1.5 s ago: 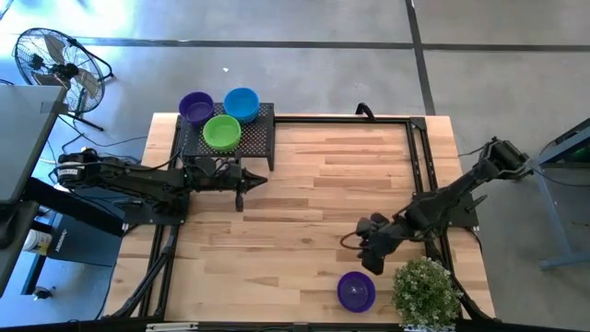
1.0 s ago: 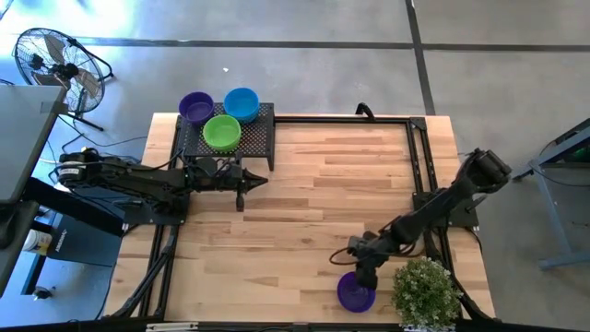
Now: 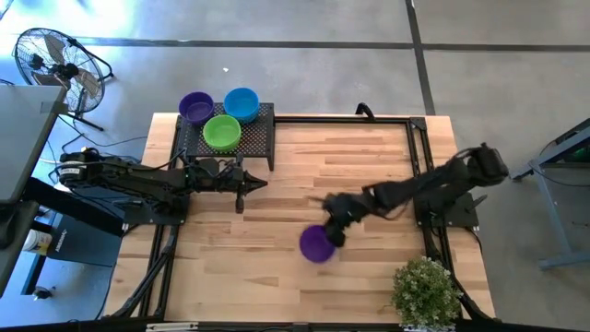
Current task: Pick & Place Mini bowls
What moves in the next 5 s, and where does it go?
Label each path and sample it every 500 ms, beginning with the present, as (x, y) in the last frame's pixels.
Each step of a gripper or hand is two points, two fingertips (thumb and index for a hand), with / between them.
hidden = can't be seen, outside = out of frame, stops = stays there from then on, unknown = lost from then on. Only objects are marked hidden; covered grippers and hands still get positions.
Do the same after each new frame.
purple mini bowl: (317, 243) (304, 227) (292, 212) (283, 198) (280, 196) (280, 196) (280, 196) (280, 196) (279, 190) (279, 190) (273, 166)
robot's left gripper: (268, 184)/(268, 184) (268, 184)/(268, 184) (268, 184)/(268, 184) (267, 186)/(267, 186) (267, 185)/(267, 185) (269, 189)/(269, 189) (271, 193)/(271, 198) (279, 199)/(278, 209) (278, 205)/(277, 216) (279, 205)/(279, 206) (275, 185)/(275, 185)
robot's right gripper: (322, 230)/(322, 229) (296, 197)/(297, 197) (284, 191)/(285, 187) (286, 194)/(286, 193) (288, 194)/(288, 194) (293, 195)/(293, 195) (305, 198)/(305, 198) (330, 192)/(330, 191) stops

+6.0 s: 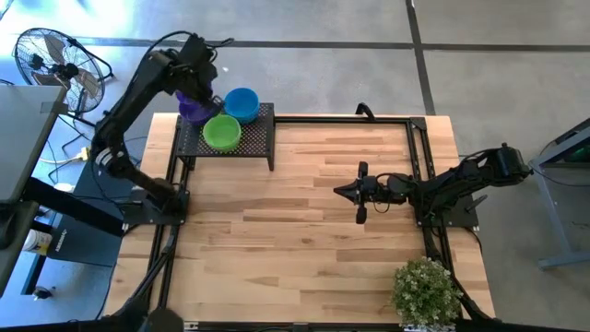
purple mini bowl: (194, 93) (194, 102) (195, 106) stops
robot's left gripper: (208, 98)/(208, 98) (208, 108)/(208, 108) (206, 111)/(208, 113) (200, 101)/(207, 106) (245, 127)/(245, 127) (260, 157)/(260, 158) (254, 164)/(254, 164) (246, 166)/(246, 166) (235, 165)/(236, 165) stops
robot's right gripper: (334, 191)/(334, 190) (334, 191)/(334, 191) (334, 191)/(334, 191) (334, 191)/(334, 191) (335, 190)/(335, 190) (347, 168)/(347, 168) (359, 171)/(359, 171) (371, 167)/(371, 167) (374, 166)/(374, 166) stops

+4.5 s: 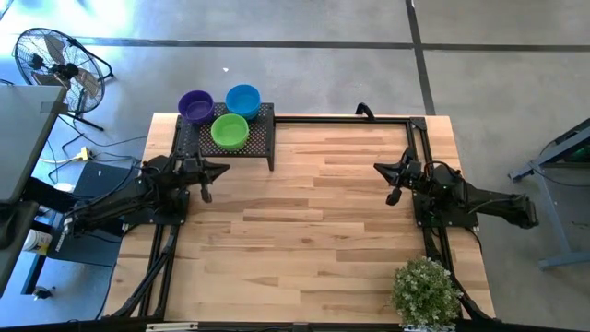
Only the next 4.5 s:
human hand: outside outside outside outside outside outside outside (3, 257)/(12, 250) (2, 252)/(10, 243) (2, 248)/(9, 238)

